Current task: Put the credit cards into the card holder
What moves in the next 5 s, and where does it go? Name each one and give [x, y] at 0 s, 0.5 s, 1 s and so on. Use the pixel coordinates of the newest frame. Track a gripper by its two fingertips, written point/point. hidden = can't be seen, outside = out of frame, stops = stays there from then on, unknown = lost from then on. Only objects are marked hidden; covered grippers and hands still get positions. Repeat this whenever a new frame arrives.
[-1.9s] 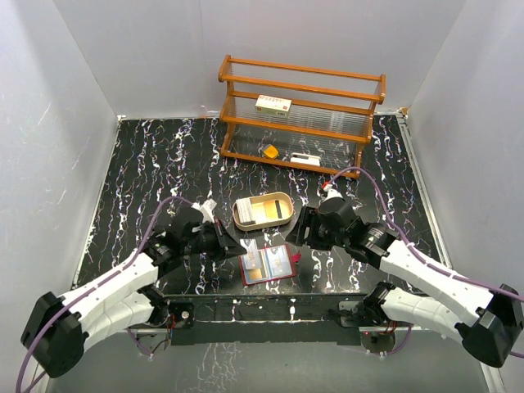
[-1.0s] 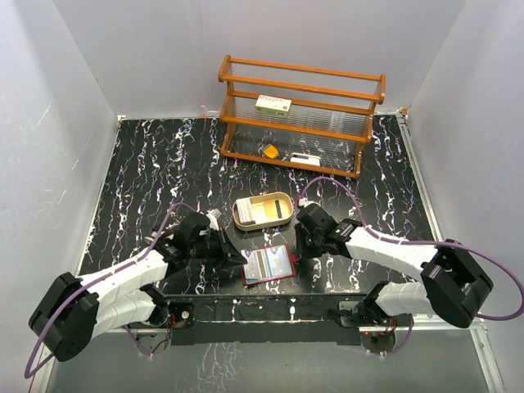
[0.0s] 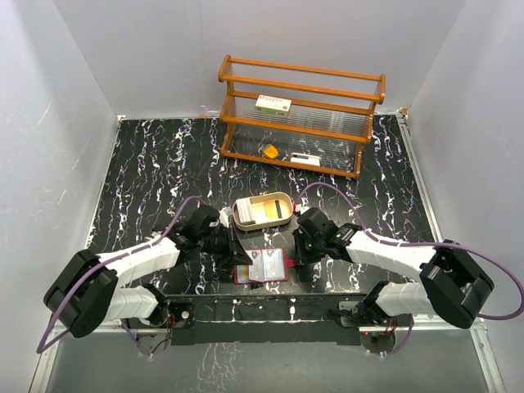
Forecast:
red card holder: [261, 266] [261, 266] [256, 265] [254, 266] stops
robot's right gripper: [295, 261]/[297, 261] [295, 262]/[297, 262] [290, 260]/[292, 259] [287, 259]/[289, 258] [287, 259]/[289, 258] [286, 259]/[288, 258] stops

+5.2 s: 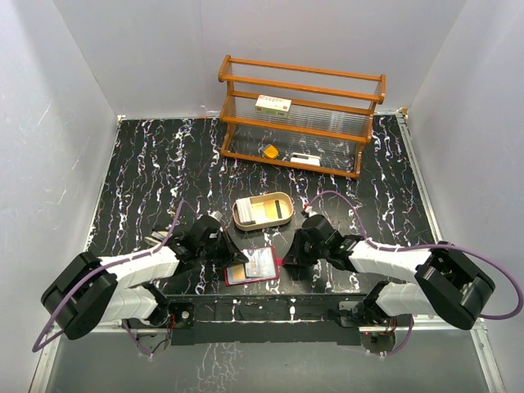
white credit card: [258, 264] [259, 265] [260, 266] [262, 267] [264, 266] [266, 266] stops
robot's left gripper: [246, 259]/[247, 259] [246, 261]/[253, 257] [240, 259]/[251, 253] [248, 262]/[259, 256] [258, 264]/[269, 258] [243, 260]/[259, 254] [230, 265]/[247, 257] [233, 260]/[248, 252] [234, 261]/[248, 253] [235, 262]/[250, 254] [240, 262]/[254, 254]
robot's right gripper: [284, 260]/[285, 261] [286, 264]/[288, 265] [287, 264]/[289, 265] [286, 264]/[288, 265] [287, 266]/[288, 266] [288, 260]/[290, 260] [285, 251]/[293, 252] [273, 262]/[281, 262] [272, 263]/[279, 263] stops

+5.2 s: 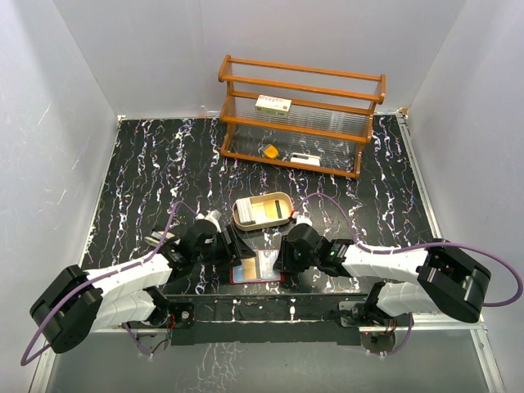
robot's left gripper: [241, 261]/[255, 254] [252, 254]/[263, 245] [261, 261]/[271, 252] [233, 245]/[246, 235] [227, 255]/[240, 243] [229, 257]/[241, 245] [232, 256]/[243, 245] [230, 258]/[243, 247] [233, 258]/[244, 247] [239, 257]/[247, 245] [247, 258]/[255, 246]
robot's right gripper: [274, 266]/[280, 266] [274, 266]/[279, 266] [272, 266]/[279, 266] [268, 259]/[275, 259] [258, 261]/[263, 261] [256, 265]/[258, 265] [254, 265]/[255, 265] [253, 265]/[255, 265] [253, 266]/[255, 265] [250, 266]/[251, 265] [249, 265]/[251, 265]

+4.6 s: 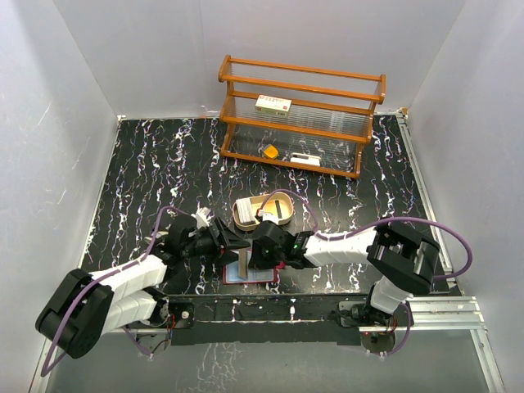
robot's left gripper: [241, 256]/[249, 244] [247, 258]/[255, 246] [247, 259]/[256, 247] [252, 259]/[260, 248] [242, 250]/[252, 240] [216, 261]/[231, 252] [212, 257]/[229, 251] stops
robot's right gripper: [249, 266]/[251, 265] [251, 265]/[253, 264] [254, 264]/[258, 264] [271, 252]/[279, 251] [264, 238]/[278, 237] [245, 215]/[265, 214] [240, 208]/[261, 206] [234, 209]/[253, 208] [235, 210]/[252, 208] [240, 209]/[250, 208] [244, 208]/[247, 207]

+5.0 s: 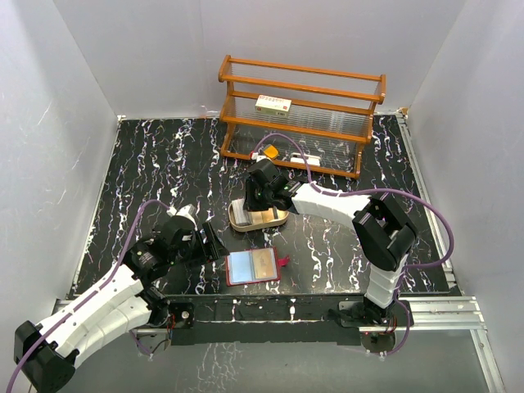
grey credit card: [248, 212] [248, 211] [251, 206] [263, 221] [256, 254] [259, 263] [260, 264] [260, 264] [259, 264] stops
robot's left gripper: [210, 258]/[228, 252] [213, 259]/[230, 253] [214, 264]/[231, 257] [215, 273]/[229, 267] [219, 274]/[229, 269] [223, 272]/[229, 270] [225, 273]/[227, 272] stops
robot's right gripper: [244, 208]/[247, 207] [248, 204]/[250, 204] [255, 201]/[257, 201] [267, 218]/[269, 218] [260, 249]/[262, 249] [261, 257]/[263, 257] [264, 259]/[266, 259] [266, 261]/[268, 261] [265, 261]/[267, 261] [263, 260]/[265, 260] [257, 261]/[262, 261]

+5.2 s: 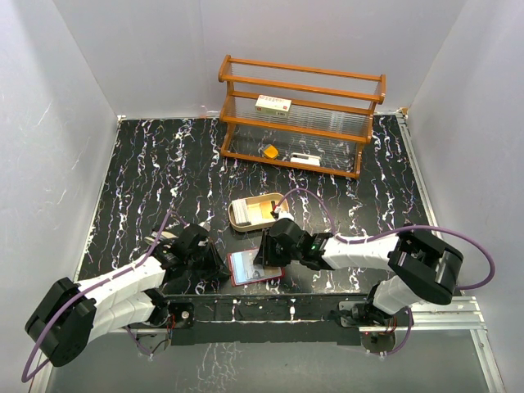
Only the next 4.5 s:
robot's left gripper: [229, 273]/[230, 273] [230, 273]/[231, 273] [231, 273]/[232, 273] [231, 273]/[232, 273] [224, 273]/[233, 268] [211, 267]/[235, 256] stops
robot's right gripper: [255, 261]/[262, 261] [249, 264]/[258, 264] [249, 265]/[259, 265] [248, 268]/[256, 267] [244, 257]/[258, 255] [235, 215]/[255, 213] [230, 206]/[253, 204] [228, 210]/[250, 208] [230, 208]/[248, 207] [233, 205]/[245, 204]

